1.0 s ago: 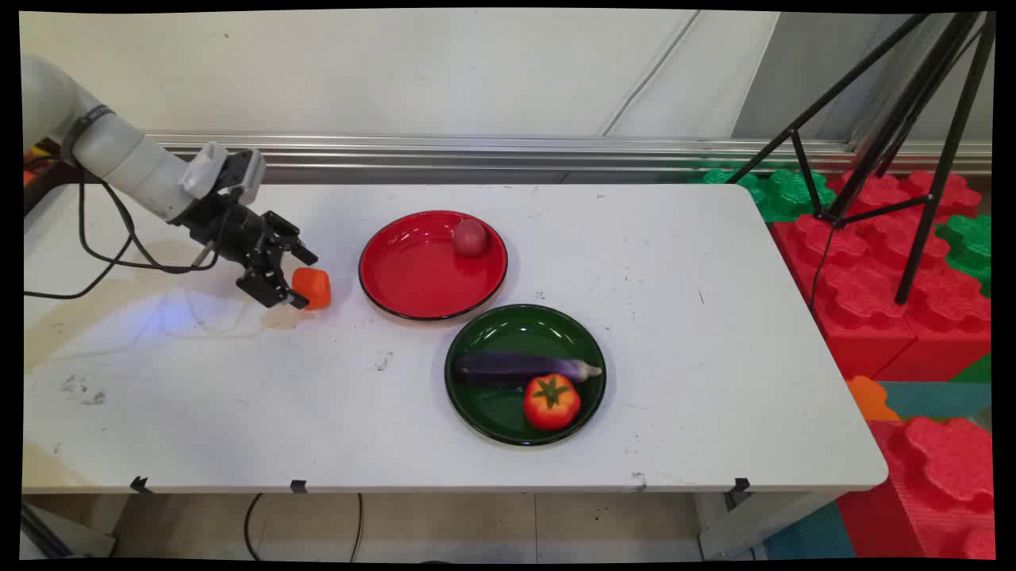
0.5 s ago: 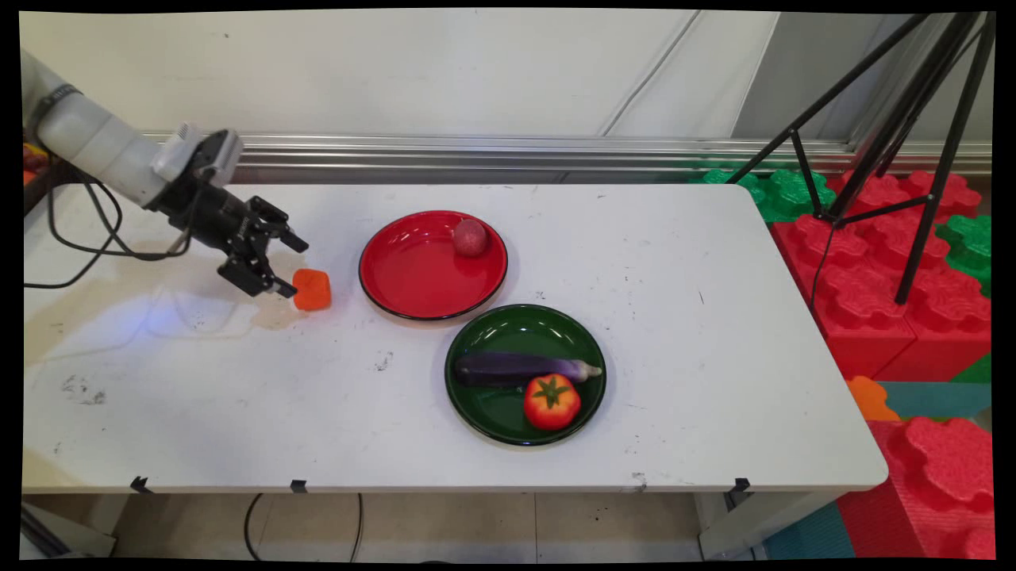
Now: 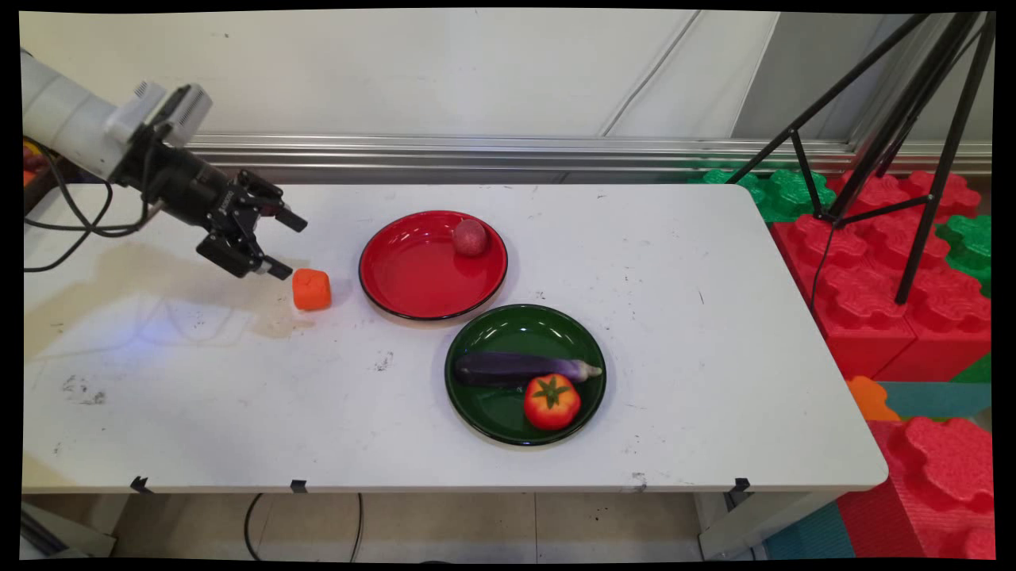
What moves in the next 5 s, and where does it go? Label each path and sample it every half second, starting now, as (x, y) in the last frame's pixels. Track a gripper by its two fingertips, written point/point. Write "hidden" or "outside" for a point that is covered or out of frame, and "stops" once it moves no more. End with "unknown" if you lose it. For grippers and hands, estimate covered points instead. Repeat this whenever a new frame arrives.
black two-finger gripper: (303, 227)/(289, 274) (300, 202)/(283, 251) (299, 191)/(283, 240) (330, 205)/(312, 259) (381, 238)/(365, 295) (436, 275)/(423, 334) (467, 304)/(453, 362) (480, 321)/(461, 378) (487, 334)/(467, 386) (492, 348)/(479, 377) (491, 339)/(479, 370)

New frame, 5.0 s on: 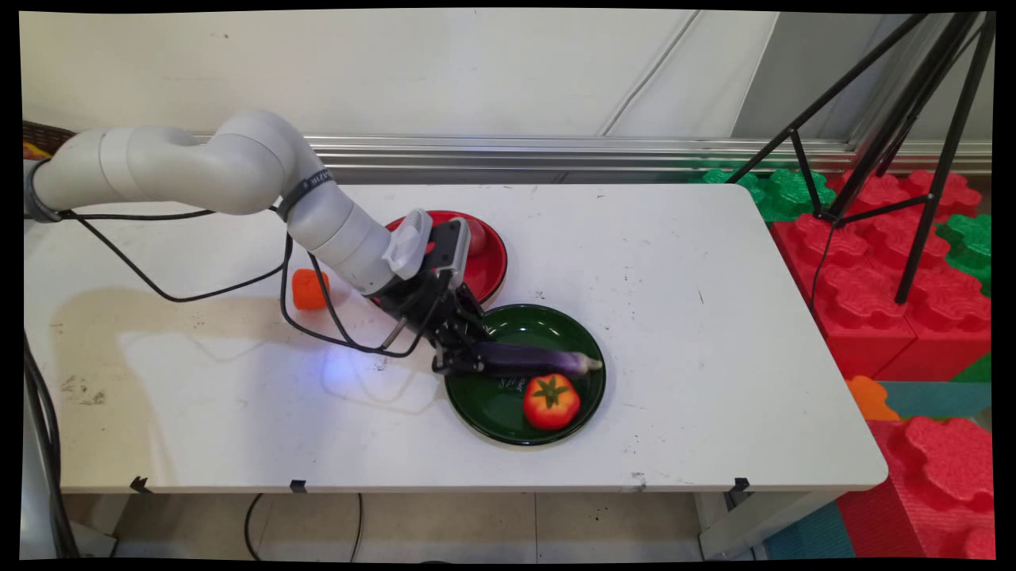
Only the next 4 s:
purple eggplant: (524, 360) (516, 337) (487, 315) (436, 298) (376, 302) (332, 316) (319, 328) (305, 339) (295, 347)
black two-finger gripper: (491, 339)/(479, 370) (480, 322)/(469, 348) (450, 301)/(442, 328) (399, 282)/(394, 312) (344, 282)/(329, 311) (306, 292)/(290, 321) (299, 298)/(277, 332) (292, 304)/(264, 344) (287, 308)/(254, 352)

